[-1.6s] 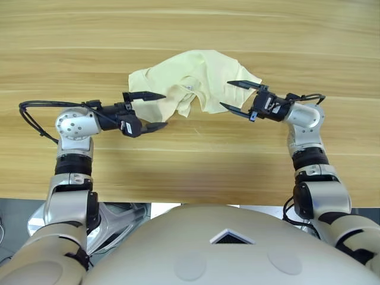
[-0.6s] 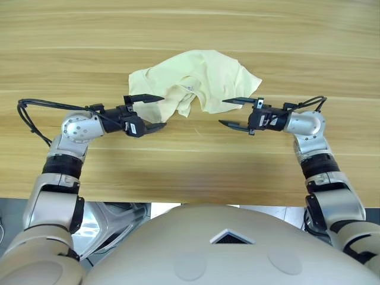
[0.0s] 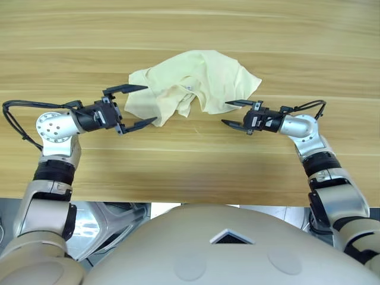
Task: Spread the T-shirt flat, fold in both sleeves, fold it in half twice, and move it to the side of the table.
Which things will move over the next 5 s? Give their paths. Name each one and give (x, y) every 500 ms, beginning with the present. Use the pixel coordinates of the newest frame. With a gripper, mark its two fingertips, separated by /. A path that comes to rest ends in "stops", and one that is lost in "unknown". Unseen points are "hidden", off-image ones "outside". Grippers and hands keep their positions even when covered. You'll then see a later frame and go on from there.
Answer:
pale yellow T-shirt: (194, 84) (194, 84) (194, 84) (193, 83) (190, 75) hidden hidden hidden (211, 61) (210, 86) (208, 90)
left gripper: (148, 87)/(158, 118) (153, 97)/(162, 120) (157, 107)/(165, 123) (159, 106)/(165, 115) (147, 60)/(148, 66) outside outside outside (163, 83)/(158, 88) (155, 131)/(150, 134) (157, 129)/(153, 144)
right gripper: (224, 103)/(221, 120) (223, 106)/(220, 119) (221, 110)/(220, 117) (224, 106)/(224, 110) (249, 74)/(249, 78) outside outside outside (243, 113)/(245, 117) (243, 156)/(245, 158) (241, 148)/(246, 162)

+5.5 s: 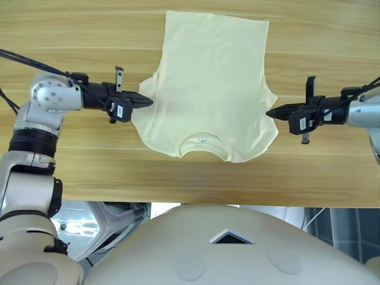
pale yellow T-shirt: (208, 90) (208, 90) (211, 88) (216, 87) (214, 87) (216, 86) (225, 83) (227, 88) (207, 98) (198, 109) (197, 114)
left gripper: (154, 102)/(153, 103) (156, 114)/(154, 117) (154, 112)/(152, 115) (156, 111)/(154, 113) (156, 110)/(154, 113) (157, 110)/(155, 112) (159, 110)/(157, 113) (161, 110)/(159, 112) (150, 119)/(148, 122) (135, 135)/(133, 137) (140, 134)/(137, 137)
right gripper: (265, 113)/(267, 115) (257, 122)/(259, 124) (260, 126)/(261, 128) (291, 117)/(291, 119) (309, 87)/(310, 89) (267, 110)/(268, 112) (288, 102)/(288, 105) (317, 102)/(318, 105) (308, 84)/(309, 86) (277, 76)/(277, 78) (265, 86)/(266, 88)

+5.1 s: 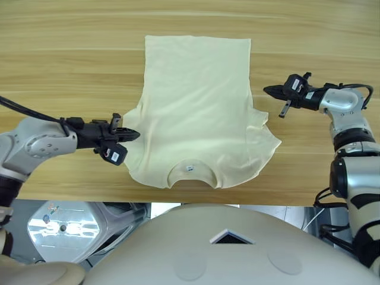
left gripper: (141, 134)/(138, 137) (99, 121)/(95, 135) (106, 129)/(103, 139) (114, 137)/(112, 143) (117, 134)/(113, 144) (119, 132)/(114, 145) (118, 132)/(113, 145) (119, 136)/(115, 146) (121, 142)/(119, 147) (121, 140)/(119, 144) (120, 133)/(118, 137)
right gripper: (263, 88)/(264, 90) (271, 90)/(272, 92) (271, 92)/(272, 95) (271, 95)/(272, 97) stops

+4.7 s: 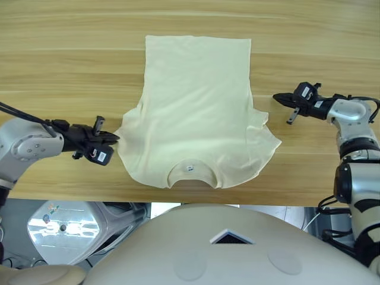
left gripper: (120, 138)/(118, 142) (121, 129)/(118, 134) (141, 135)/(138, 138) (158, 133)/(155, 137) (172, 132)/(168, 138) (180, 132)/(175, 142) (161, 69)/(161, 103) (144, 71)/(149, 109) (143, 72)/(149, 110) (144, 72)/(151, 110) (148, 74)/(154, 112)
right gripper: (273, 96)/(273, 97) (271, 96)/(272, 97) (269, 96)/(270, 97) (267, 96)/(268, 97) (266, 96)/(267, 97) (265, 96)/(266, 97) (293, 72)/(289, 80) (295, 115)/(289, 133) (285, 126)/(279, 145) (277, 135)/(276, 145) (272, 136)/(273, 142)

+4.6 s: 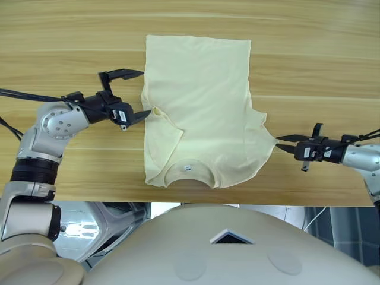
left gripper: (144, 72)/(151, 110) (149, 75)/(155, 112) (153, 77)/(158, 114) (156, 78)/(161, 115) (158, 78)/(163, 115) (161, 79)/(165, 116) (176, 89)/(176, 126) (163, 95)/(161, 137) (151, 130)/(143, 164) (158, 149)/(147, 180) (162, 156)/(151, 184)
right gripper: (275, 138)/(275, 144) (271, 136)/(272, 141) (266, 134)/(268, 138) (246, 133)/(249, 136) (226, 126)/(229, 129) (216, 128)/(218, 131) (209, 119)/(213, 131) (249, 69)/(243, 107) (259, 126)/(261, 161) (242, 154)/(249, 186) (236, 156)/(242, 185)

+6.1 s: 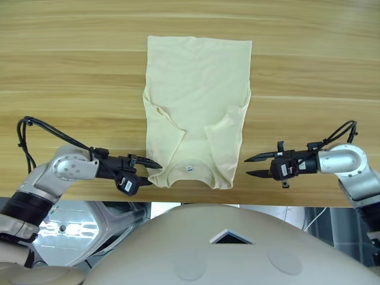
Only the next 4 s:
pale yellow T-shirt: (196, 109) (196, 109) (196, 109) (196, 109) (196, 108) (197, 107) (198, 105) (194, 129) (193, 103)
left gripper: (163, 167)/(153, 183) (164, 167)/(154, 183) (165, 169)/(156, 185) (166, 171)/(157, 185) (166, 171)/(158, 181) (166, 167)/(160, 175) (166, 163)/(161, 168) (167, 192)/(159, 198) (164, 111)/(158, 119)
right gripper: (244, 161)/(246, 173) (232, 170)/(237, 188) (223, 173)/(228, 191) (228, 174)/(233, 191) (226, 167)/(232, 183) (232, 165)/(238, 175) (238, 162)/(244, 167) (241, 179)/(249, 184) (245, 86)/(250, 94)

